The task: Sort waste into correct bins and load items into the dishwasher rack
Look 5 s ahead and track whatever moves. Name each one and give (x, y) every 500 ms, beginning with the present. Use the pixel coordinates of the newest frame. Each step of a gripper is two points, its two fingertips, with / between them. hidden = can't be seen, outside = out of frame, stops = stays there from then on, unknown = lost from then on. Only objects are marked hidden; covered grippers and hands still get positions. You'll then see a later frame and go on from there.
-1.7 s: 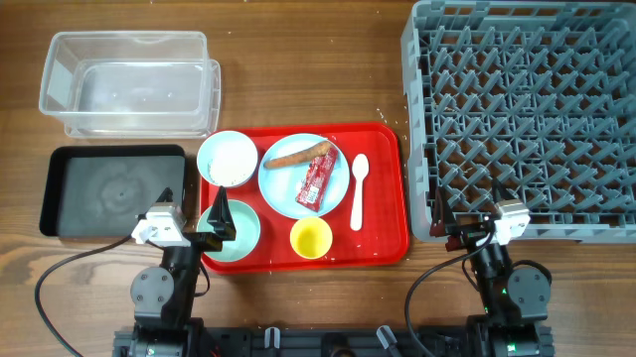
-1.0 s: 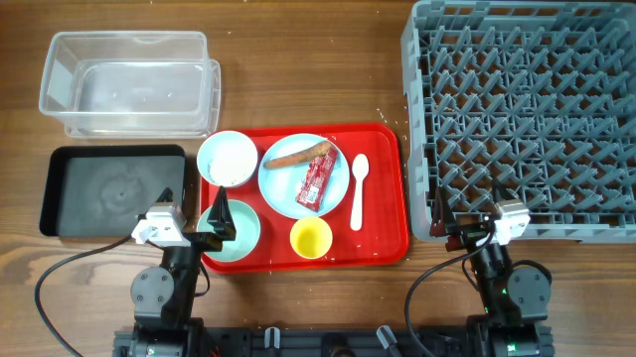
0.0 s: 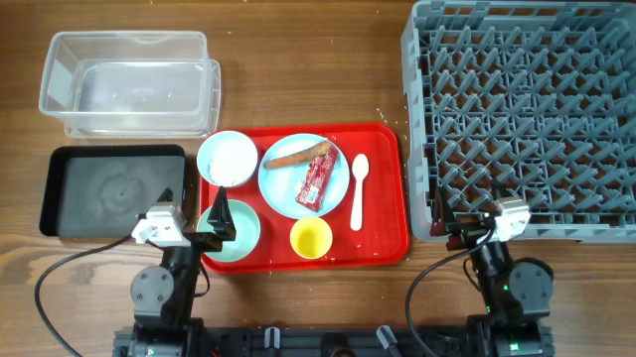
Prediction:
red wrapper: (317, 178) (317, 178) (317, 178) (318, 178) (270, 130) (183, 67) (155, 87) stops
carrot: (299, 156) (299, 156) (299, 156) (300, 155) (300, 155) (300, 155) (300, 155) (300, 155) (301, 155) (303, 152) (231, 150)
crumpled white tissue: (290, 197) (290, 197) (290, 197) (290, 197) (290, 197) (290, 197) (290, 197) (290, 197) (287, 193) (276, 185) (275, 183)
robot's left gripper: (171, 191)/(220, 189) (167, 173)/(220, 166) (182, 164)/(231, 155) (288, 164)/(319, 167) (299, 161)/(299, 161) (166, 59)/(166, 59) (182, 83)/(206, 73) (292, 147)/(315, 125) (300, 162)/(310, 145) (305, 153)/(308, 150) (191, 147)/(194, 144)
robot's right gripper: (439, 187)/(491, 179) (440, 166)/(493, 162) (435, 165)/(486, 164) stops

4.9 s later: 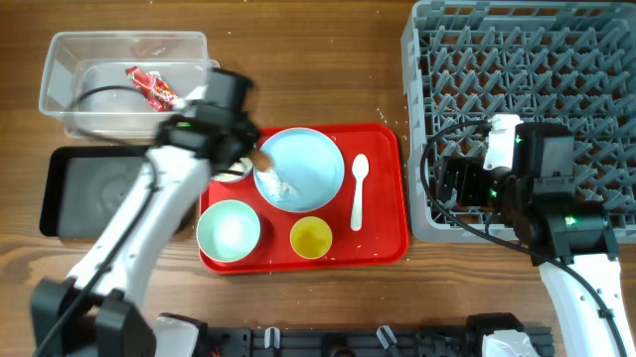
carrot: (241, 145) (188, 172) (134, 199) (90, 221) stops
crumpled white tissue: (275, 183) (275, 183) (275, 183) (276, 184) (278, 184) hidden (161, 87) stops
yellow cup: (311, 238) (311, 238) (311, 238) (311, 238) (311, 238) (311, 238) (311, 238) (311, 238) (311, 238) (313, 232) (361, 118)
robot's left gripper: (237, 142)/(240, 139) (83, 203)/(84, 198) (95, 189)/(104, 159) (256, 168)/(283, 154) (278, 180)/(279, 179) (202, 60)/(202, 60) (138, 62)/(160, 45) (229, 145)/(257, 134) (276, 224)/(310, 224) (293, 235)/(293, 235) (346, 123)/(346, 123)
robot's right gripper: (435, 166)/(486, 166) (435, 166)/(486, 166) (435, 166)/(486, 167) (435, 166)/(486, 167) (435, 166)/(486, 167) (435, 167)/(486, 167) (435, 168)/(486, 168) (435, 169)/(486, 169) (435, 169)/(486, 169) (435, 169)/(486, 170) (420, 135)/(467, 135)

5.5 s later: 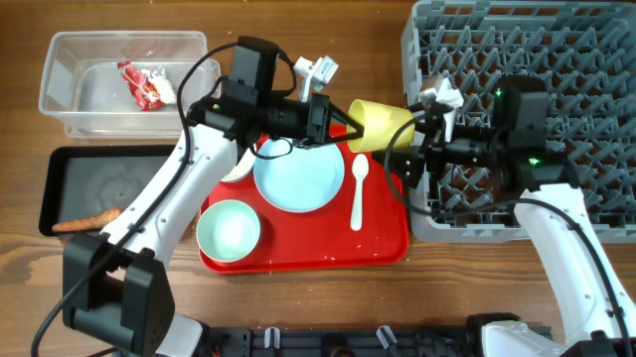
yellow cup: (381, 126) (382, 126) (378, 126) (446, 139) (530, 156) (595, 171) (584, 176) hidden (584, 176) stops
robot's left gripper: (364, 133)/(364, 133) (365, 133)/(365, 133) (363, 129)/(363, 129) (298, 139)/(332, 125) (209, 144)/(257, 127) (208, 145)/(256, 128) (208, 148)/(256, 131) (198, 156)/(248, 140) (190, 158)/(241, 140) stops
robot's right gripper: (373, 155)/(390, 116) (374, 158)/(384, 110) (377, 152)/(382, 117) (393, 134)/(414, 120) (579, 133)/(609, 155) (586, 150)/(619, 189) (588, 102)/(620, 138) (386, 146)/(432, 141) (350, 182)/(389, 182) (357, 184)/(387, 185) (360, 187)/(382, 188)

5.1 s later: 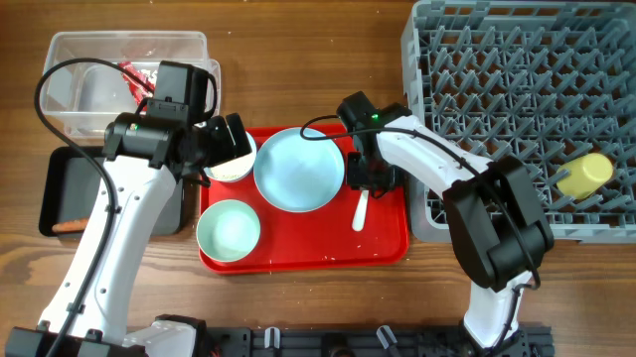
white spoon: (365, 192) (373, 184) (408, 161) (441, 161) (431, 178) stops
light blue plate: (299, 170) (299, 170) (299, 170) (299, 170) (299, 170) (299, 170) (319, 154) (401, 103) (571, 20) (621, 29) (606, 57)
robot's left gripper: (190, 158)/(241, 140) (190, 158)/(241, 140) (190, 158)/(241, 140) (190, 158)/(240, 140) (190, 158)/(240, 140) (166, 164)/(215, 141) (159, 165)/(208, 141) stops
robot's right gripper: (362, 187)/(378, 188) (368, 187)/(372, 187) (420, 134)/(422, 134) (435, 149)/(439, 149) (398, 117)/(424, 115) (331, 158)/(354, 155) (352, 169)/(352, 169) (420, 108)/(420, 108) outside outside (610, 55)/(634, 50)

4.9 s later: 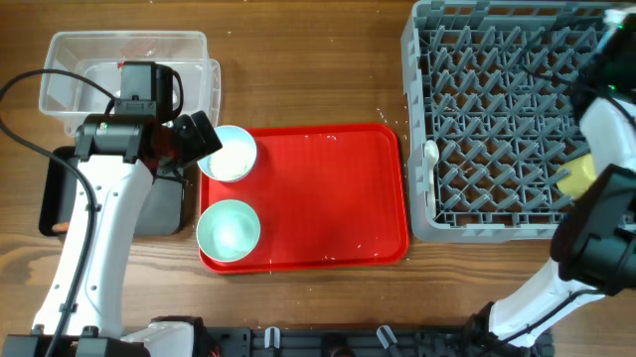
white spoon: (430, 179) (430, 179) (430, 179) (430, 179) (430, 179) (430, 179) (430, 179) (430, 179) (429, 186) (428, 192) (427, 197)
light blue plate: (608, 48) hidden hidden (600, 66) (600, 66) (600, 66) (605, 66) (613, 64) (602, 65) (590, 66) (581, 66)
mint green bowl: (229, 231) (229, 231) (229, 231) (229, 231) hidden hidden hidden (599, 63) (576, 73) (552, 83) (534, 91)
robot's left gripper: (159, 164)/(208, 140) (159, 164)/(208, 140) (159, 175)/(209, 151) (114, 201)/(155, 162) (112, 202)/(153, 163) (112, 202)/(153, 163) (112, 201)/(153, 161) (114, 197)/(154, 158) (114, 197)/(154, 158) (114, 192)/(153, 153) (191, 151)/(236, 128)
robot's right gripper: outside (567, 55)/(627, 49) (391, 126)/(425, 115) (254, 222)/(284, 210) (286, 218)/(287, 218) (476, 51)/(477, 51) (597, 32)/(597, 32) (624, 56)/(625, 56) (540, 81)/(569, 73) (496, 84)/(539, 77) (423, 129)/(459, 125)

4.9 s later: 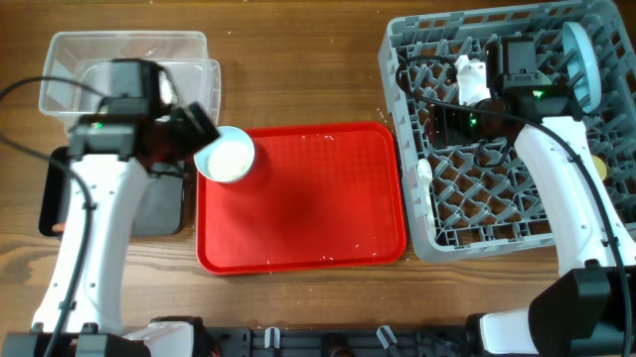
light blue bowl: (225, 155) (229, 155) (223, 156) (193, 159) (156, 166) (154, 169) (153, 167) (160, 165) (180, 163) (200, 161) (242, 156)
white rice: (228, 163) (231, 163) (225, 164) (196, 166) (152, 174) (147, 185) (148, 195) (149, 201) stops
robot's left gripper: (163, 159)/(207, 130) (244, 152)/(279, 146) (258, 155)/(258, 155) (216, 145)/(216, 145) (157, 143)/(158, 143) (157, 147)/(157, 147) (150, 152)/(150, 152) (152, 154)/(152, 154) (141, 153)/(141, 153) (161, 154)/(161, 154) (264, 152)/(264, 152)
robot's right gripper: (427, 129)/(463, 124) (421, 129)/(456, 125) (421, 130)/(456, 125) (421, 130)/(456, 125) (422, 132)/(456, 128) (423, 133)/(457, 129) (424, 137)/(459, 133) (425, 140)/(460, 136) (427, 143)/(463, 139) (431, 150)/(468, 146) (438, 154)/(475, 152)

